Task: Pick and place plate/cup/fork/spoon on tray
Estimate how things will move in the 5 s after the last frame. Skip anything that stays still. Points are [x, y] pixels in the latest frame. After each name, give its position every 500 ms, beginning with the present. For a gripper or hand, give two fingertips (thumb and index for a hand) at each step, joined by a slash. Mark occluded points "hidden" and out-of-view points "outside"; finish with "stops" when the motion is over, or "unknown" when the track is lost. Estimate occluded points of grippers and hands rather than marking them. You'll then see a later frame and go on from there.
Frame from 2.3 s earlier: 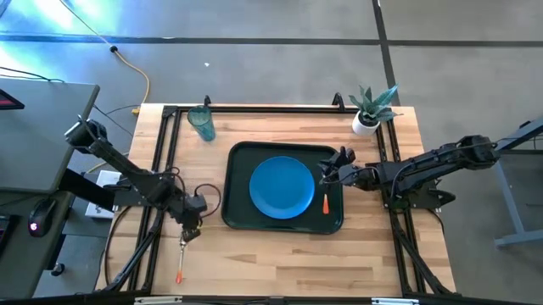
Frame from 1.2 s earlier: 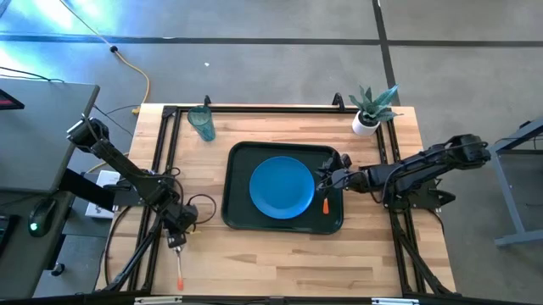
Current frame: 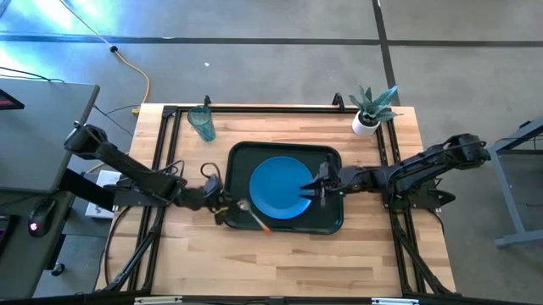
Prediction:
orange-handled spoon: [255, 216] [268, 211] [271, 208] [284, 189] [307, 179] [326, 180] [324, 183] [321, 186] [316, 185] stops
round blue plate: [282, 187] [282, 187] [282, 183] [283, 178] [283, 176] [283, 176] [283, 176] [281, 176] stops
robot's left gripper: [240, 199]/[240, 199] [257, 190]/[257, 190] [257, 191]/[257, 192] [257, 188]/[257, 188] [264, 169]/[264, 169] [278, 175]/[278, 175] [275, 175]/[275, 175] [275, 175]/[275, 175] [274, 175]/[274, 175] [268, 181]/[268, 181] [273, 189]/[273, 189]
robot's right gripper: [301, 195]/[301, 189] [274, 202]/[276, 194] [264, 206]/[265, 201] [267, 200]/[267, 200] [307, 167]/[307, 167] [319, 176]/[319, 176] [317, 178]/[317, 178] [316, 181]/[316, 182] [313, 179]/[316, 180] [310, 171]/[315, 171] [312, 160]/[317, 159]

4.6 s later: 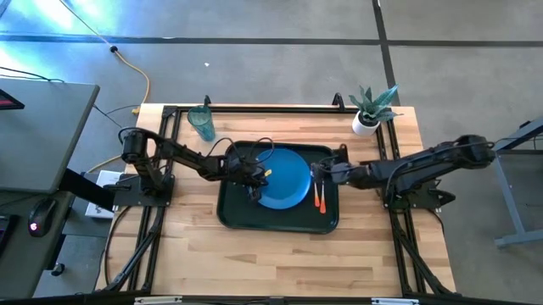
robot's left gripper: [268, 183]/[268, 183] [272, 187]/[272, 188] [244, 146]/[244, 148] [225, 112]/[230, 118] [225, 114]/[230, 120] [220, 109]/[226, 117] [217, 111]/[223, 117] [214, 115]/[220, 122] [213, 110]/[220, 117] [202, 112]/[209, 119] [198, 110]/[205, 117]
robot's right gripper: [311, 166]/[315, 166] [309, 160]/[314, 159] [304, 161]/[308, 157] [304, 158]/[308, 153] [306, 155]/[310, 150] [307, 149]/[312, 145] [313, 134]/[319, 131] [309, 139]/[314, 135] [308, 140]/[313, 137] [308, 140]/[313, 137] [308, 145]/[312, 142]

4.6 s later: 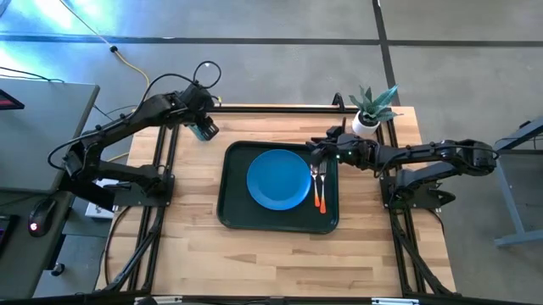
translucent teal cup: [199, 123] [199, 123] [199, 123] [199, 121] [199, 119] [199, 118] [207, 122] [229, 134] [241, 148] [244, 154] [241, 154]
robot's left gripper: [202, 112]/[208, 119] [199, 110]/[206, 117] [190, 110]/[198, 117] [186, 114]/[193, 121] [193, 119]/[200, 126] [194, 121]/[200, 127] [198, 126]/[199, 126] [221, 133]/[221, 133] [240, 156]/[240, 156] [242, 161]/[242, 163] [239, 141]/[241, 149]
robot's right gripper: [306, 143]/[311, 140] [309, 146]/[313, 142] [308, 148]/[313, 145] [308, 171]/[312, 167] [307, 179]/[311, 174] [307, 181]/[311, 177] [308, 180]/[311, 176] [308, 179]/[311, 175] [308, 172]/[312, 167] [303, 174]/[306, 170] [300, 162]/[303, 156]

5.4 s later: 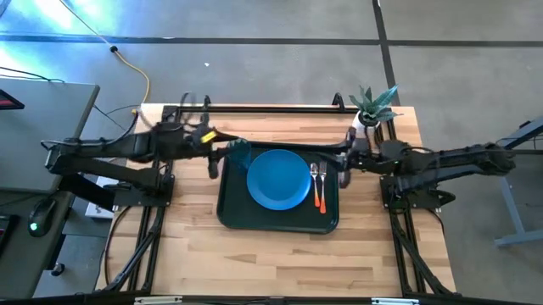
robot's left gripper: [238, 136]/[240, 144] [223, 138]/[224, 140] [224, 145]/[224, 145] [215, 148]/[215, 148] [212, 149]/[212, 149] [211, 147]/[211, 147] [206, 145]/[206, 145] [210, 154]/[210, 154] [208, 159]/[208, 159] [215, 173]/[215, 173] [213, 168]/[213, 168]
robot's right gripper: [319, 153]/[320, 147] [332, 158]/[332, 157] [332, 163]/[332, 163] [339, 164]/[339, 164] [339, 166]/[339, 166] [337, 168]/[337, 168] [343, 169]/[343, 169] [344, 176]/[344, 176] [343, 179]/[343, 179] [344, 187]/[344, 187] [345, 191]/[345, 191]

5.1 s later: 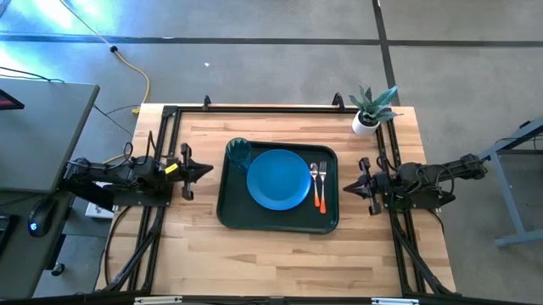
human hand: outside outside outside outside outside outside outside outside [23, 233]/[42, 223] [19, 221]/[35, 204] [20, 219]/[36, 200]

